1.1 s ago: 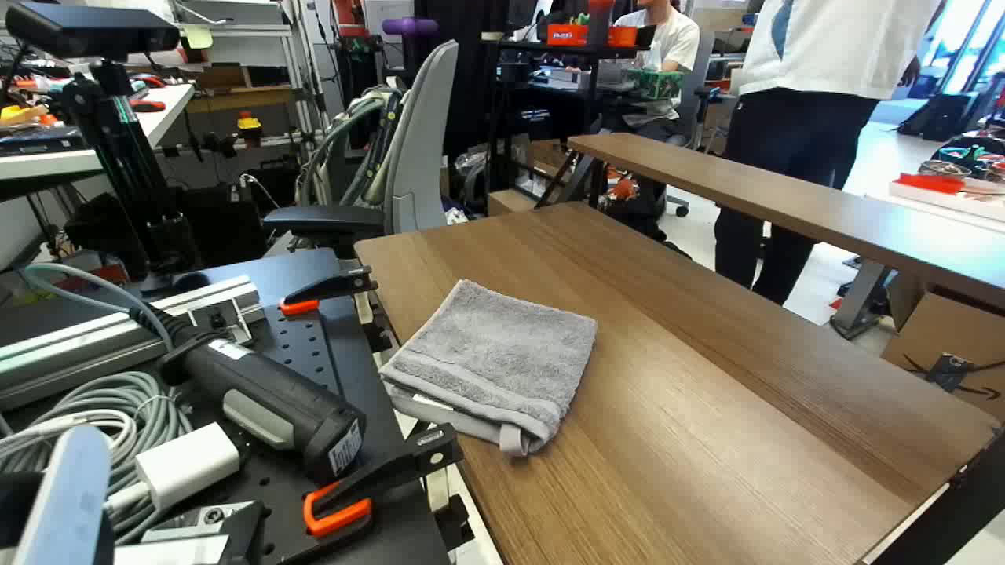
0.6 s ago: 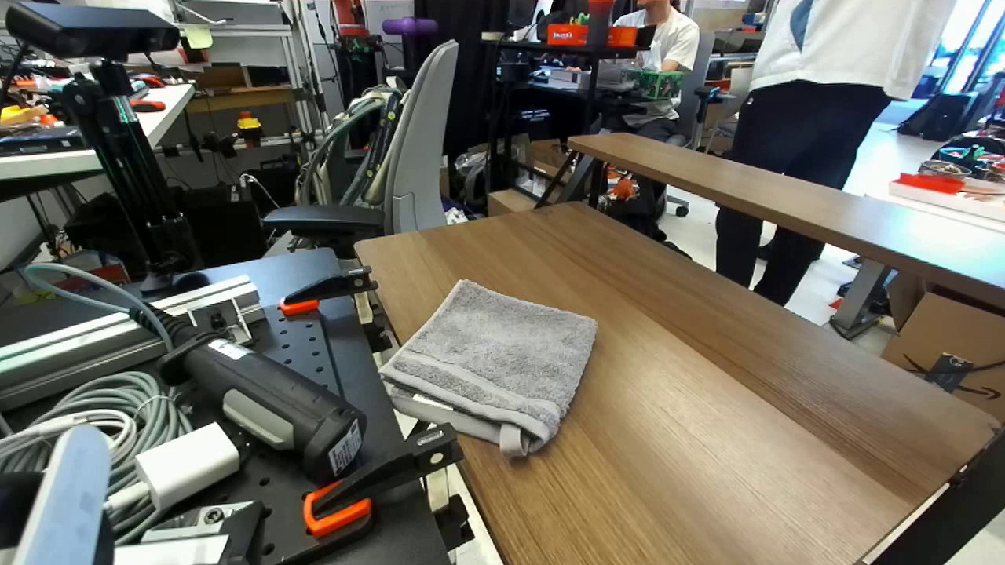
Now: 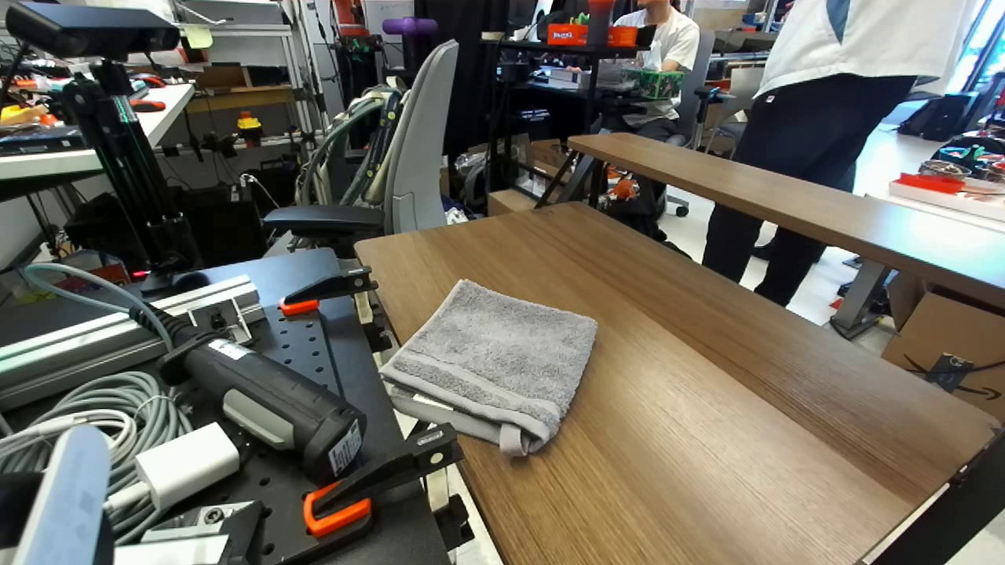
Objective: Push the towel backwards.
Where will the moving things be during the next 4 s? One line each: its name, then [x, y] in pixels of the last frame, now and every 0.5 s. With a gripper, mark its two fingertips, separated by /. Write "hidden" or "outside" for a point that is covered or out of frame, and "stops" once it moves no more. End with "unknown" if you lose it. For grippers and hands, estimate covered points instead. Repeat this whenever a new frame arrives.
folded gray towel: [493, 361] [493, 361] [493, 361] [493, 361] [508, 360] [585, 366] [678, 388] [708, 396] [737, 404]
gripper: outside [478, 103]/[465, 73] [483, 255]/[474, 210] [475, 357]/[469, 302] [490, 399]/[484, 340] [564, 391]/[555, 333] [676, 429]/[667, 363] [715, 437]/[707, 370] [733, 323]/[721, 270]

